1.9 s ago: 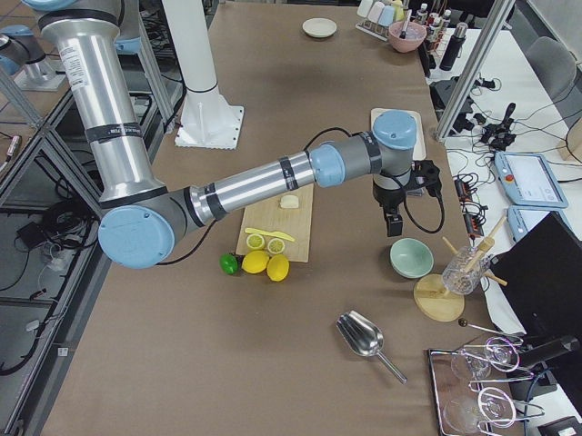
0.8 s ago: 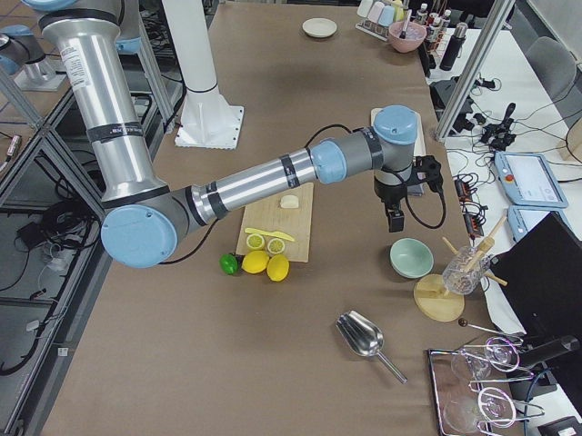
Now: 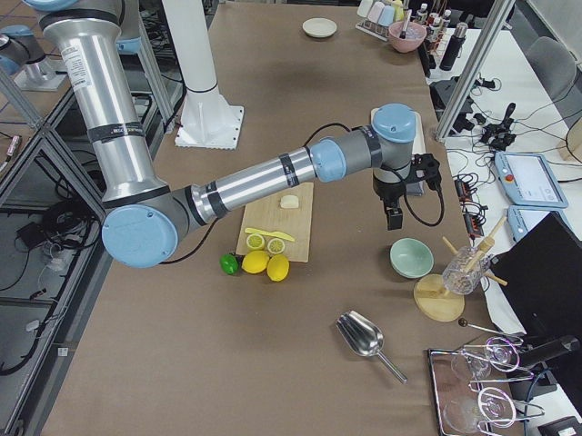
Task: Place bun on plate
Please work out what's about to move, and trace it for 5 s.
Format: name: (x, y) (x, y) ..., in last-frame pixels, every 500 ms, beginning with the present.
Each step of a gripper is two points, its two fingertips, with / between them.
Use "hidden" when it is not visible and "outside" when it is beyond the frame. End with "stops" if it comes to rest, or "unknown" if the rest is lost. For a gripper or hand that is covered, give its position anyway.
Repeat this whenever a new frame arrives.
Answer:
right gripper: (395, 229)/(393, 221) (395, 226)/(393, 218) (393, 223)/(391, 215) (391, 221)/(389, 213) stops

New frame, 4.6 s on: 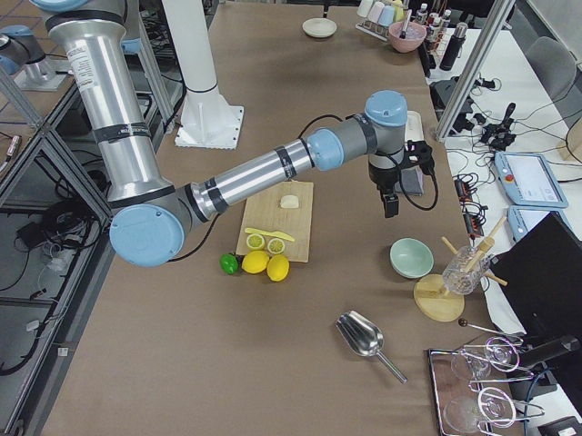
round cream plate: (319, 27) (319, 27) (319, 27) (323, 28) (331, 30) (340, 32) (353, 33) (365, 62) (354, 90) (340, 106) (326, 119)
left gripper: (325, 19)/(325, 16) (324, 21)/(324, 19) (323, 23)/(323, 21) (326, 24)/(326, 22) (333, 23)/(333, 21) (341, 23)/(341, 21) (354, 24)/(354, 23) (362, 52)/(362, 50) (351, 80)/(351, 78) (340, 93)/(340, 90) (330, 100)/(330, 97)

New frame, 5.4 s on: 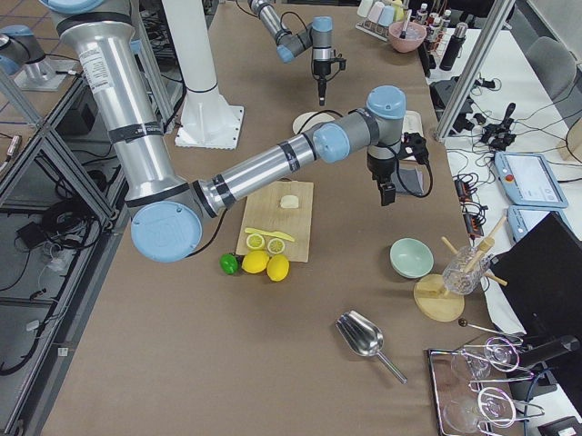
small pale bun: (289, 202) (289, 202) (289, 202) (289, 202) (289, 202) (289, 202) (289, 202) (289, 202) (289, 202) (291, 198) (304, 178)
left gripper: (322, 105)/(322, 102) (337, 81)/(338, 77) (351, 56)/(353, 53) (351, 31)/(354, 27) outside outside outside outside outside outside outside
right gripper: (388, 205)/(385, 198) (384, 207)/(381, 200) (379, 209)/(376, 202) (364, 212)/(362, 204) (342, 209)/(341, 202) (320, 207)/(321, 200) (302, 206)/(304, 199) (296, 210)/(298, 202) (291, 211)/(294, 203) (290, 203)/(293, 196) (303, 181)/(306, 175)

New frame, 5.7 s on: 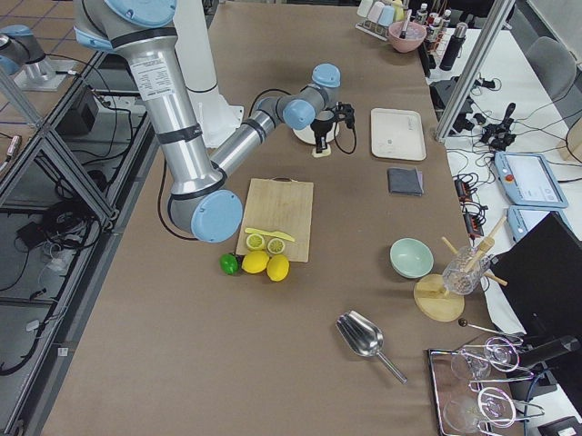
small pale bun: (321, 151) (322, 137) (323, 124) (319, 119) (316, 123) (315, 125) (315, 125) hidden hidden hidden (315, 125)
right gripper: (319, 154)/(323, 148) (320, 140)/(324, 135) (321, 127)/(326, 122) (317, 122)/(323, 118) (316, 125)/(322, 120) (321, 124)/(328, 120) (331, 120)/(338, 117) (361, 133)/(367, 129) (393, 148)/(398, 142) (394, 182)/(401, 176) (396, 215)/(404, 211)

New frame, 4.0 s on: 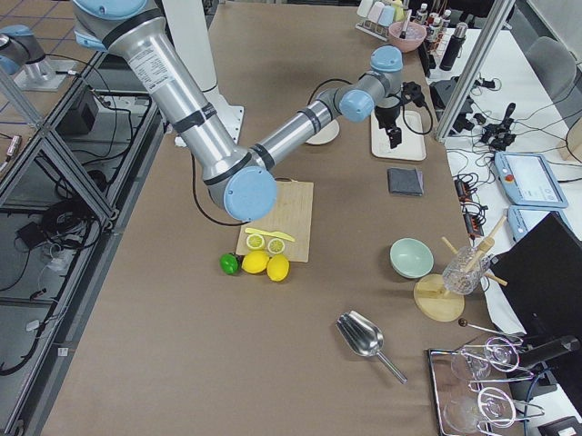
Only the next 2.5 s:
right gripper: (393, 148)/(398, 142) (394, 182)/(401, 176) (396, 215)/(404, 211) (393, 241)/(400, 236) (386, 259)/(389, 251) (392, 260)/(392, 251)

